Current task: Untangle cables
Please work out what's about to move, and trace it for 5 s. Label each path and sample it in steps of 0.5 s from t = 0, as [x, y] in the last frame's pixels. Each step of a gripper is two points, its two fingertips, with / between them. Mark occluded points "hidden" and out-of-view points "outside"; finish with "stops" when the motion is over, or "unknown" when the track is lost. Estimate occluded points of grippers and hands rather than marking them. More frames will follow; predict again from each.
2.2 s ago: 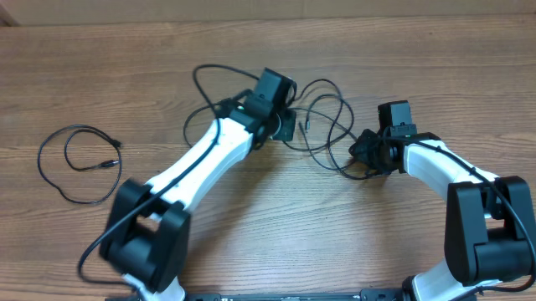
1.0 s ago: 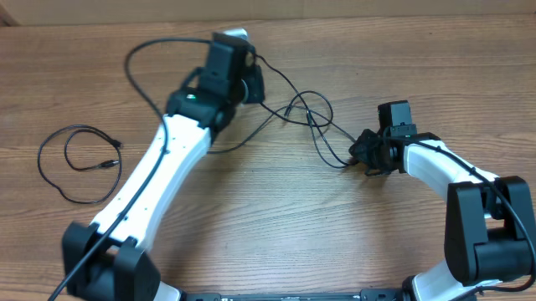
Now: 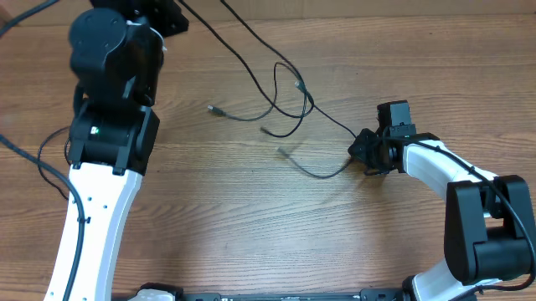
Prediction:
long black cable: [246, 57] [220, 57] [202, 54] [184, 67] [170, 89] [201, 117] [210, 122] [214, 127] [212, 129] stops
thin black USB cable: [296, 121] [303, 124] [315, 128] [335, 133] [344, 138] [326, 143] stops
robot's left gripper: outside outside outside outside [52, 31]/[52, 31] [141, 89]/[141, 89] [162, 124]/[162, 124] [166, 150]/[166, 150] [153, 157]/[172, 149] [161, 140]/[196, 124] [199, 111]/[232, 96]
robot's right gripper: [357, 153]/[357, 153] [358, 154]/[358, 154] [391, 160]/[391, 160] [425, 164]/[425, 164] [425, 163]/[425, 163] [420, 158]/[420, 158] [412, 155]/[412, 155] stops

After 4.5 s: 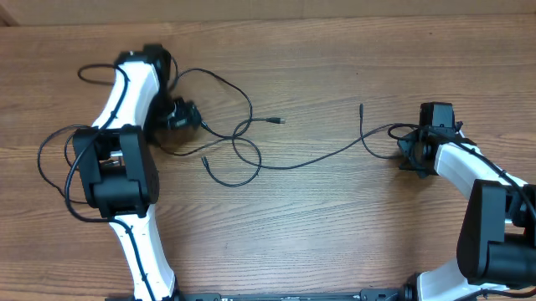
long black cable: [209, 129] [209, 129] [209, 129] [209, 129] [209, 129] [206, 128] [198, 128] [187, 130] [184, 128] stops
thin black USB cable: [322, 141] [322, 141] [322, 141] [322, 141] [322, 141] [320, 139] [316, 135] [313, 134] stops
robot's left gripper: [161, 140]/[196, 124] [199, 111]/[232, 96] [238, 115]/[262, 111] [239, 110]/[256, 108] [246, 115]/[250, 114] [242, 117]/[242, 117] [201, 86]/[201, 86] [155, 96]/[156, 96] [131, 110]/[135, 107] [126, 122]/[154, 100] [192, 112]/[218, 100]

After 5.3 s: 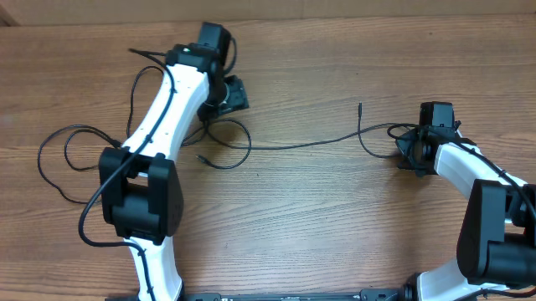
coiled black cable: [80, 161] [80, 161] [80, 161] [80, 161] [79, 162] [76, 163] [72, 164] stops
long black cable: [186, 125] [186, 125] [186, 125] [185, 125] [171, 123] [155, 120] [136, 115] [117, 110] [111, 109] stops
robot's left gripper: [218, 115]/[243, 106] [240, 129]/[260, 125] [239, 135]/[258, 131] [248, 136]/[249, 136] [229, 127]/[230, 127] [215, 139]/[216, 139] [194, 133]/[194, 132] [167, 121]/[168, 120] [147, 110]/[166, 98] [156, 95]/[185, 74] [208, 132]/[240, 121]
robot's right gripper: [407, 153]/[407, 153] [407, 153]/[407, 153] [407, 153]/[407, 153] [407, 153]/[407, 153] [407, 153]/[407, 153] [407, 153]/[407, 153] [406, 153]/[406, 153] [406, 153]/[406, 153] [406, 153]/[406, 153] [391, 134]/[406, 157] [369, 126]/[391, 151]

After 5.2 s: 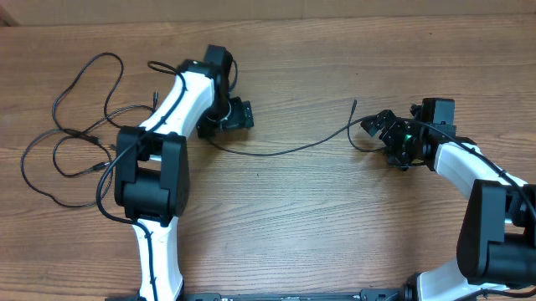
thin black USB cable: [301, 132] [300, 132] [300, 132] [300, 132] [300, 132] [300, 132] [300, 132] [298, 134] [296, 137] [282, 144] [275, 148]
robot's left gripper: [217, 136]/[249, 128] [227, 139]/[255, 135] [262, 139]/[289, 139] [263, 137]/[292, 138] stops
robot's right gripper: [363, 127]/[383, 151] [358, 129]/[378, 153] [356, 131]/[375, 155] [342, 148]/[355, 161] [364, 144]/[368, 148] [365, 148]/[368, 151] [343, 157]/[343, 157] [370, 142]/[371, 143] [360, 156]/[362, 158] [328, 165]/[331, 167] [312, 168]/[318, 173]

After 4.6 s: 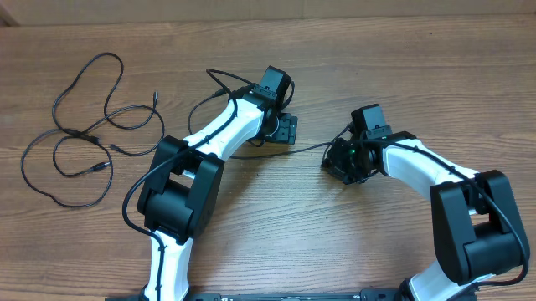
thin black USB cable: [278, 145] [274, 149] [274, 149] [274, 150] [274, 150] [274, 150] [274, 150] [274, 150] [274, 150] [276, 151] [284, 157]
robot's left gripper: [260, 134]/[289, 136] [260, 134]/[289, 136] [261, 134]/[290, 136] [261, 133]/[288, 134] [240, 122]/[268, 122] [198, 93]/[219, 92] [210, 92]/[227, 98] [216, 92]/[232, 102] [218, 94]/[228, 100] [223, 96]/[228, 99] [250, 113]/[252, 113]
robot's right gripper: [324, 166]/[328, 169] [312, 171]/[318, 175] [323, 164]/[327, 167] [362, 138]/[386, 162] stops

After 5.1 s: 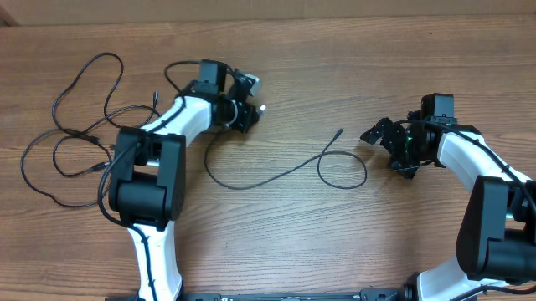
thin black USB cable: [286, 159] [293, 171] [299, 177] [301, 177] [300, 178] [300, 178] [300, 178] [300, 177] [298, 174] [294, 171] [292, 169]
robot's left gripper: [256, 119]/[259, 120] [284, 141]/[285, 141] [300, 156]/[301, 156] [300, 152]/[304, 153] [295, 145]/[305, 148] [306, 156]/[324, 164] [316, 157]/[331, 163] [326, 162]/[327, 163] [319, 153]/[319, 153] [295, 147]/[299, 151] [279, 144]/[297, 168]

